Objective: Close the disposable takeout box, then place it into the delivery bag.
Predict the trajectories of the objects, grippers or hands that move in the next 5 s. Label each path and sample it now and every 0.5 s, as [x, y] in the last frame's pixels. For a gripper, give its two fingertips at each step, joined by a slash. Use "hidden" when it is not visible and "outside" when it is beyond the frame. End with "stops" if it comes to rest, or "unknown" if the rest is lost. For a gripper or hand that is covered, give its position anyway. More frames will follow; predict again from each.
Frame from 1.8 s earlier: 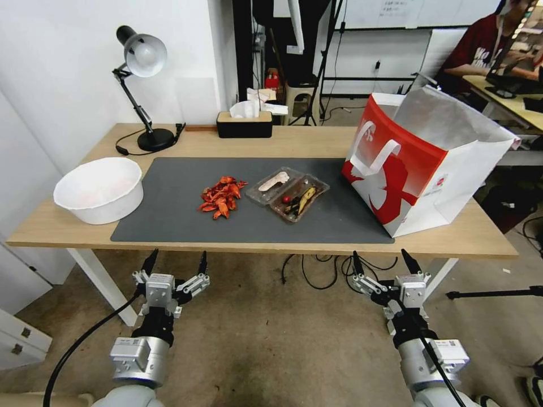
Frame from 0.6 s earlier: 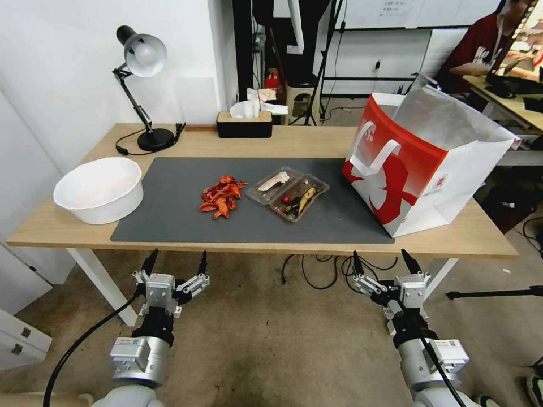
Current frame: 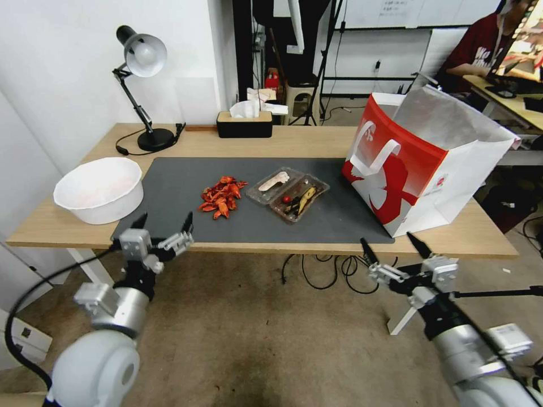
robot's left gripper: [147, 212]/[190, 211] [143, 206]/[185, 204] [143, 211]/[186, 208] [148, 217]/[191, 216] [151, 225]/[195, 225] stops
robot's right gripper: [409, 230]/[365, 237] [421, 213]/[379, 223] [400, 219]/[362, 231] [355, 208]/[328, 214] [309, 205]/[287, 199] [287, 209]/[266, 198] [288, 216]/[267, 204] [291, 220]/[270, 208] [296, 218]/[275, 205] [304, 214]/[283, 202] [312, 209]/[291, 197]

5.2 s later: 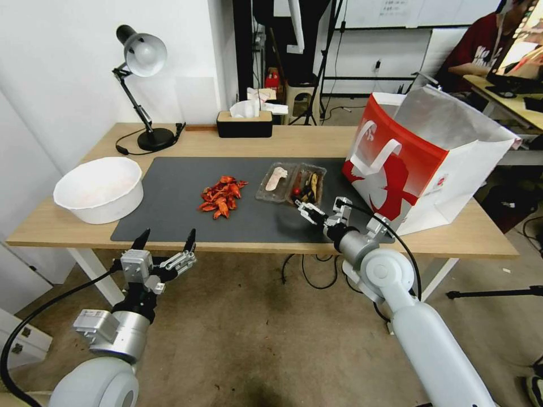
robot's left gripper: [151, 229]/[194, 230] [151, 230]/[193, 231] [150, 230]/[192, 230] [152, 224]/[195, 225] [157, 217]/[200, 219] [175, 211]/[219, 216] [182, 205]/[224, 209] [188, 203]/[229, 206] [225, 203]/[261, 200] [261, 173]/[296, 172] [282, 167]/[316, 169]
robot's right gripper: [314, 208]/[294, 195] [321, 202]/[300, 189] [320, 203]/[299, 191] [320, 219]/[296, 210] [350, 197]/[313, 216] [378, 220]/[336, 236] [383, 221]/[340, 236] [379, 223]/[336, 237] [376, 226]/[335, 240] [379, 232]/[339, 244] [380, 234]/[341, 246]

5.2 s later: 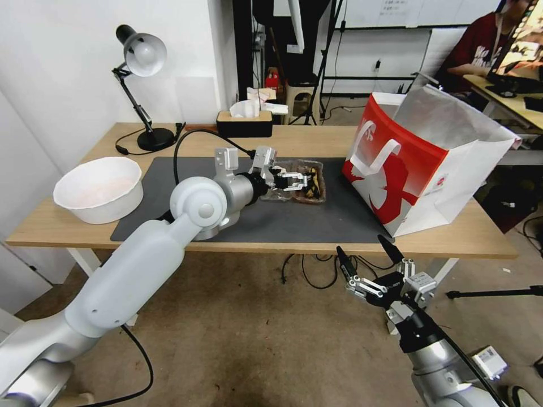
clear plastic takeout box: [293, 181] [293, 181] [293, 181] [293, 181] [293, 181] [294, 180] [295, 180] [299, 177] [306, 174] [309, 176] [310, 177]
robot's left gripper: [281, 171]/[314, 173] [285, 185]/[314, 175] [279, 202]/[307, 188] [272, 199]/[299, 184] [277, 201]/[304, 187] [276, 199]/[303, 185] [276, 200]/[303, 187] [277, 190]/[304, 177] [285, 174]/[311, 162] [311, 178]/[338, 167] [278, 156]/[310, 157]
robot's right gripper: [380, 235]/[340, 247] [376, 239]/[337, 250] [376, 240]/[336, 250] [371, 242]/[332, 252] [374, 242]/[335, 251] [375, 241]/[336, 250] [377, 239]/[338, 248] [377, 239]/[338, 247] [376, 238]/[337, 247] [377, 239]/[337, 248] [372, 229]/[332, 240]

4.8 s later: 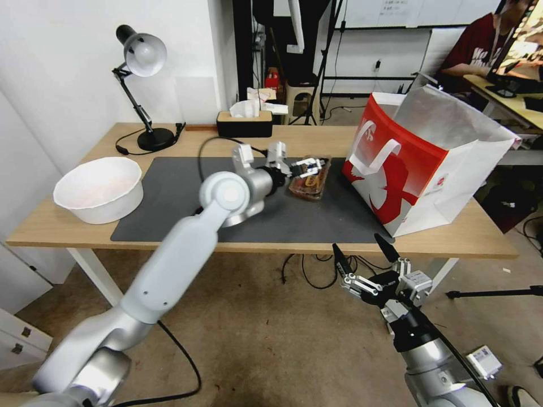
robot's left gripper: [298, 167]/[327, 159] [260, 150]/[293, 163] [251, 136]/[278, 158] [278, 129]/[288, 142] [300, 143]/[300, 143] [318, 154]/[318, 154] [315, 168]/[315, 168] [306, 180]/[306, 180] [298, 184]/[298, 184] [295, 188]/[295, 189] [296, 188]/[296, 188]
robot's right gripper: [377, 234]/[336, 244] [367, 224]/[333, 230] [360, 229]/[334, 224] [349, 220]/[329, 210] [348, 211]/[330, 197] [353, 210]/[337, 193] [357, 208]/[343, 190] [358, 212]/[345, 194] [355, 211]/[343, 191] [354, 212]/[342, 190] [338, 205]/[326, 183]

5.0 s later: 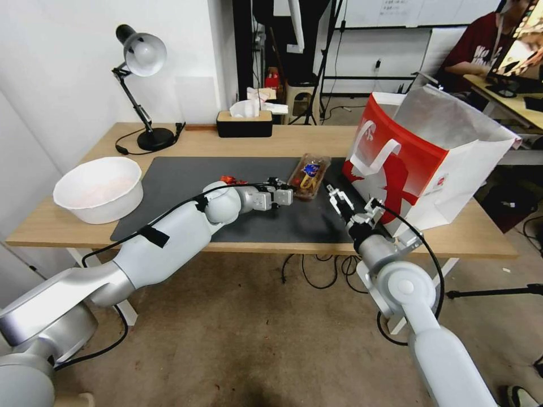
clear plastic takeout box: [308, 176] [308, 176] [307, 176] [307, 176] [305, 175] [304, 174] [303, 173] [299, 174] [296, 173] [298, 170] [300, 167]
robot's left gripper: [296, 188]/[296, 188] [294, 189]/[294, 189] [292, 189]/[292, 189] [289, 190]/[289, 190] [289, 190]/[289, 190] [287, 191]/[287, 191] [286, 192]/[286, 192] [292, 187]/[292, 187] [291, 171]/[291, 171] [256, 142]/[256, 142] [219, 168]/[219, 169]
robot's right gripper: [338, 205]/[326, 183] [331, 190]/[318, 169] [323, 193]/[309, 172] [317, 191]/[303, 171] [314, 190]/[301, 172] [309, 188]/[304, 181] [305, 187]/[305, 187] [304, 189]/[304, 189] [304, 187]/[304, 187] [310, 184]/[310, 184] [312, 180]/[312, 180]

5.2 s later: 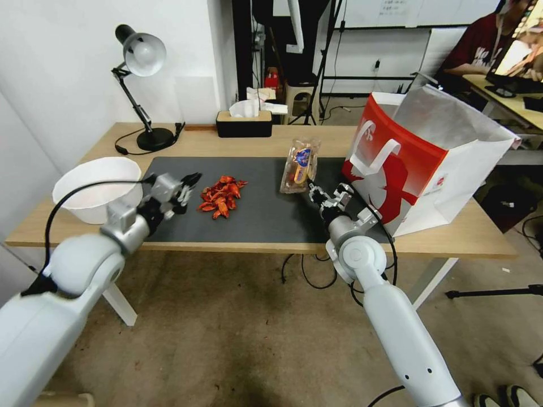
clear plastic takeout box: [300, 166] [300, 165] [297, 162] [294, 159] [292, 156] [337, 89] [445, 31] [470, 66] [443, 116] hidden hidden
robot's left gripper: [197, 176]/[197, 176] [167, 207]/[167, 207] [165, 211]/[167, 212] [152, 217]/[176, 223] [139, 227]/[177, 235] [145, 235]/[183, 244] [159, 236]/[196, 245] [167, 244]/[204, 254] stops
robot's right gripper: [311, 179]/[311, 179] [311, 179]/[310, 179] [315, 180]/[315, 180] [312, 180]/[312, 180] [306, 173]/[306, 173] [349, 124]/[349, 124] [479, 49]/[479, 48] [483, 102]/[483, 102] [477, 112]/[475, 99] [487, 104]/[484, 72] [481, 94]/[478, 69]

